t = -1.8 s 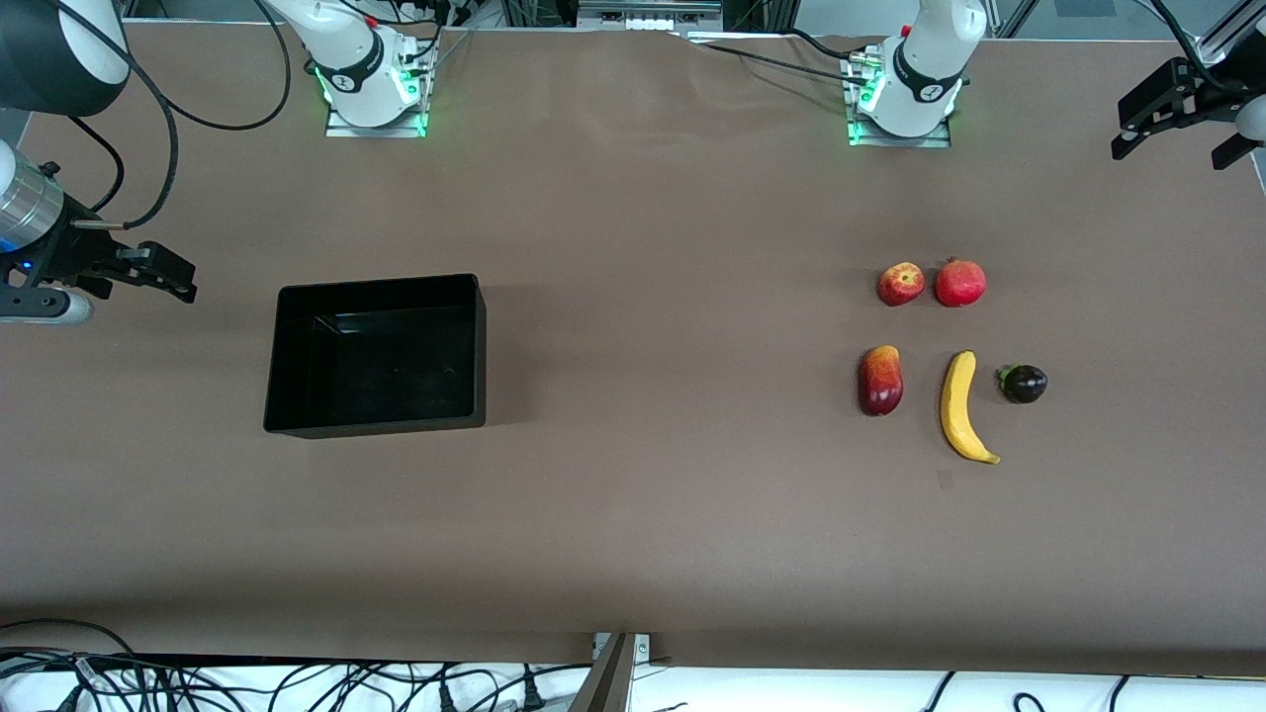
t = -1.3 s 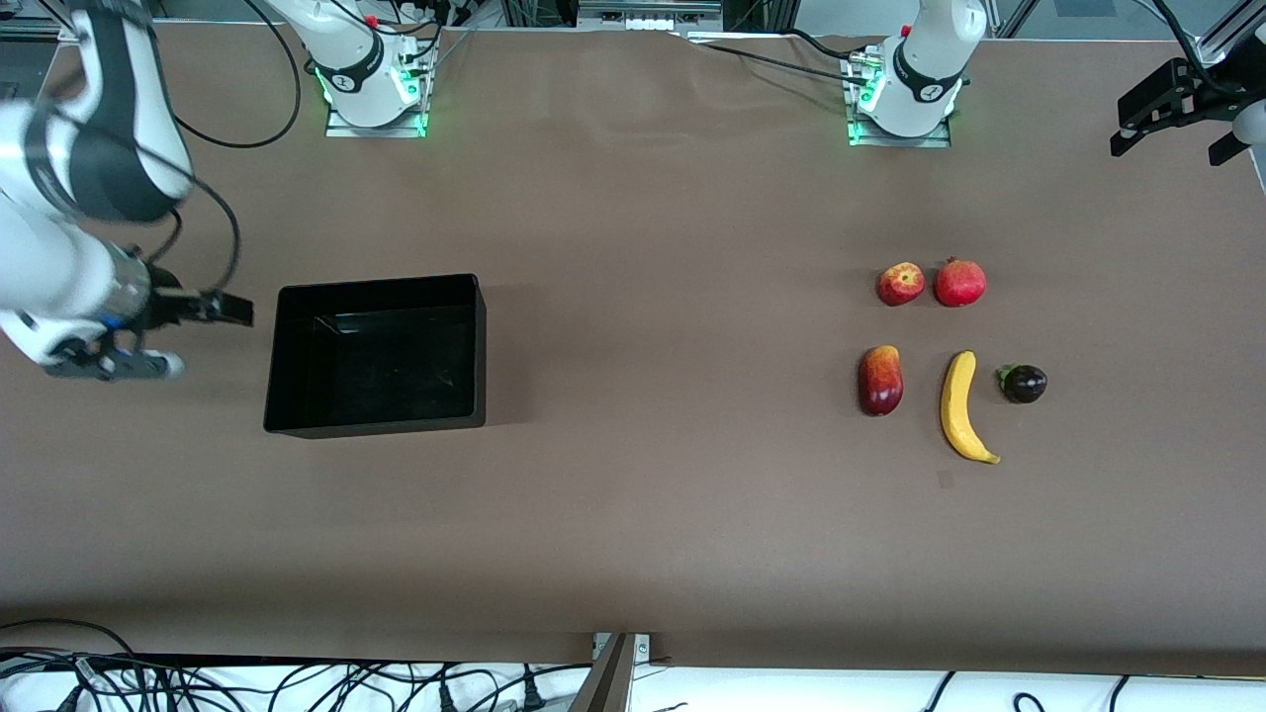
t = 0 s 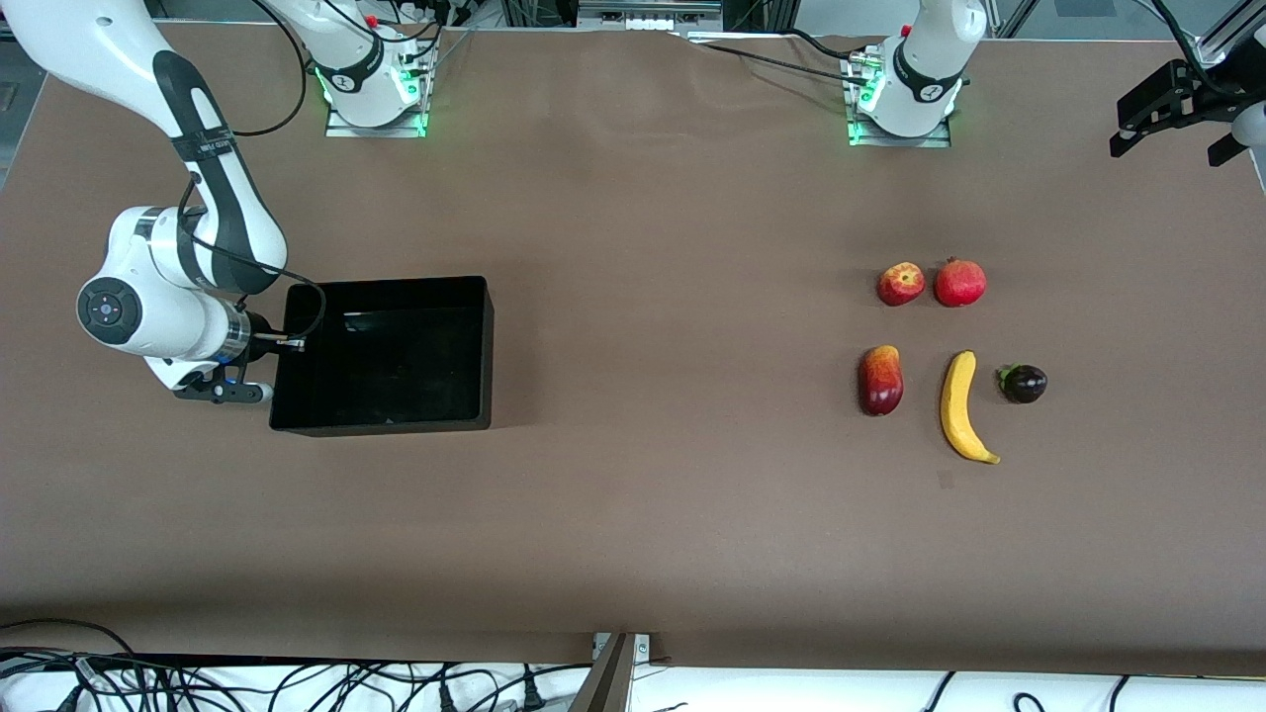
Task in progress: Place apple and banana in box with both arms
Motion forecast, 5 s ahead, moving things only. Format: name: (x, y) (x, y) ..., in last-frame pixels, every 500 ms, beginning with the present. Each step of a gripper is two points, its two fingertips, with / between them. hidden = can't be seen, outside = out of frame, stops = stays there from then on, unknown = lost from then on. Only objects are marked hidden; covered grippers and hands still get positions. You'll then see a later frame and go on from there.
black box: (382, 356) (508, 347) (634, 338) (759, 329) stops
robot's left gripper: (1115, 150)/(1206, 158) (1114, 151)/(1205, 160) (1113, 162)/(1204, 170) (1104, 177)/(1192, 186) (1093, 194)/(1177, 203) (1073, 217)/(1154, 226) (1012, 245)/(1084, 256) (935, 269)/(992, 280) (894, 275)/(945, 283) (877, 286)/(927, 293) (878, 288)/(928, 296)
robot's right gripper: (289, 346)/(298, 347) (331, 357)/(334, 356) (550, 330)/(553, 330) (666, 306)/(668, 306) (638, 318)/(674, 318) (469, 318)/(534, 318) (218, 340)/(291, 339) (140, 290)/(213, 283) (108, 241)/(184, 237) (86, 197)/(164, 195) (94, 184)/(170, 182)

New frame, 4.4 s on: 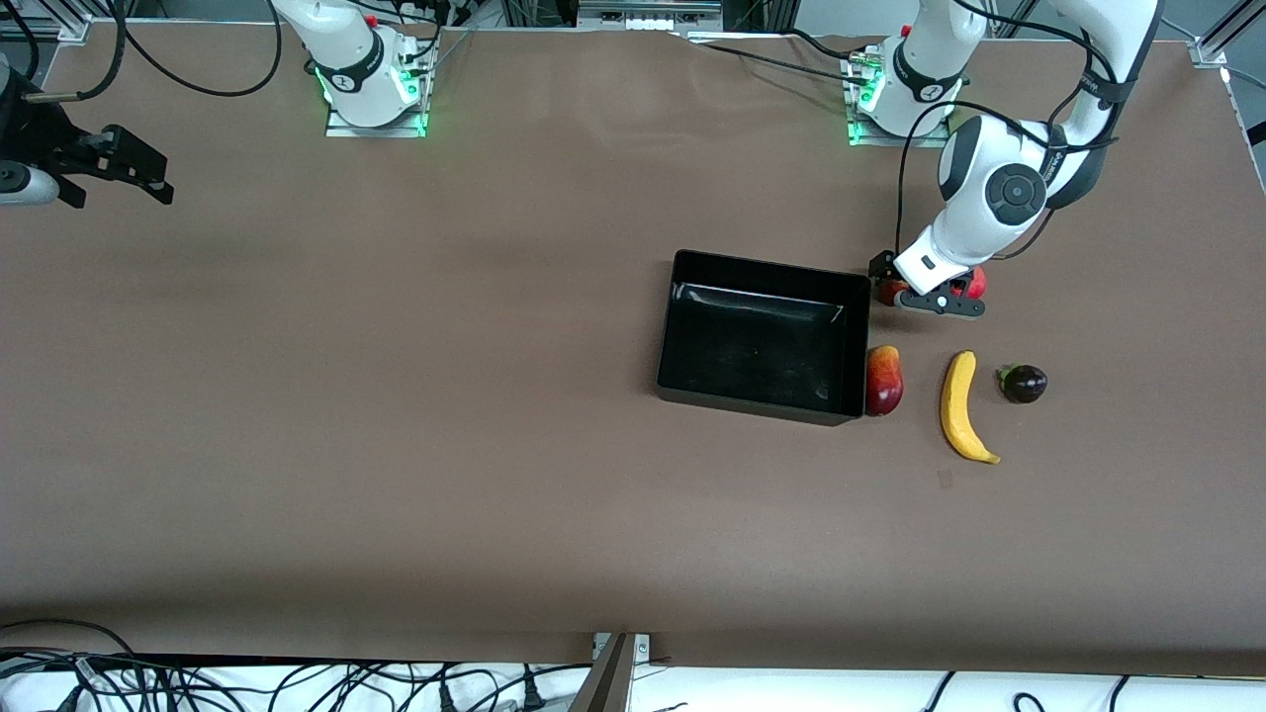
red apple: (900, 283) (900, 283) (900, 283) (900, 283) (892, 285) (879, 287) (872, 289) hidden hidden hidden (718, 324)
robot's left gripper: (879, 282)/(929, 289) (878, 288)/(928, 295) (883, 287)/(933, 294) (880, 285)/(929, 292) (886, 284)/(920, 290) (901, 280)/(940, 287) (785, 290)/(826, 298) (701, 308)/(738, 313) (701, 326)/(737, 329) (694, 326)/(737, 329) (731, 326)/(787, 326)

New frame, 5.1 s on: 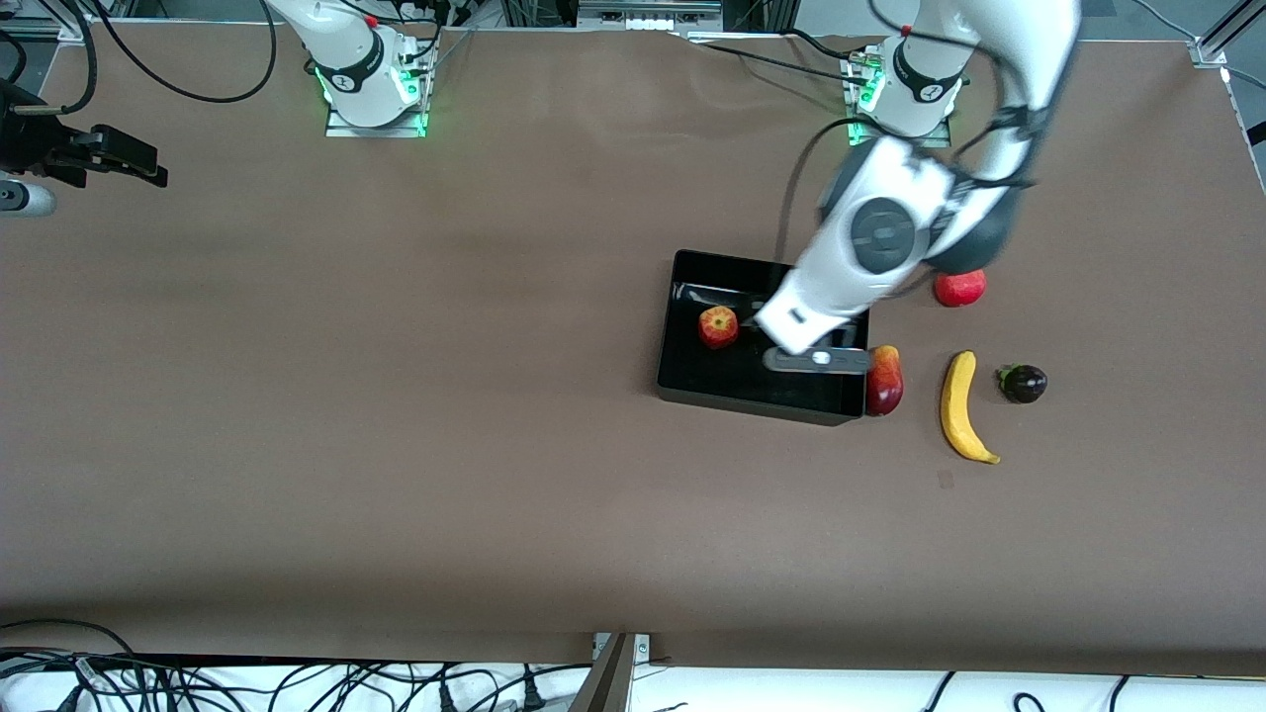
yellow banana: (961, 409) (961, 409) (961, 409) (961, 409) (951, 400) (931, 386) (853, 337) (797, 311) (788, 328) (784, 337) (781, 344)
robot's left gripper: (757, 325)/(815, 327) (905, 344)/(962, 351) (937, 380)/(989, 385) (926, 393)/(967, 400) (942, 384)/(960, 389) (917, 370)/(935, 375) (833, 326)/(853, 329) (781, 308)/(799, 306) (774, 330)/(791, 327) (769, 341)/(787, 339) (763, 334)/(807, 328)

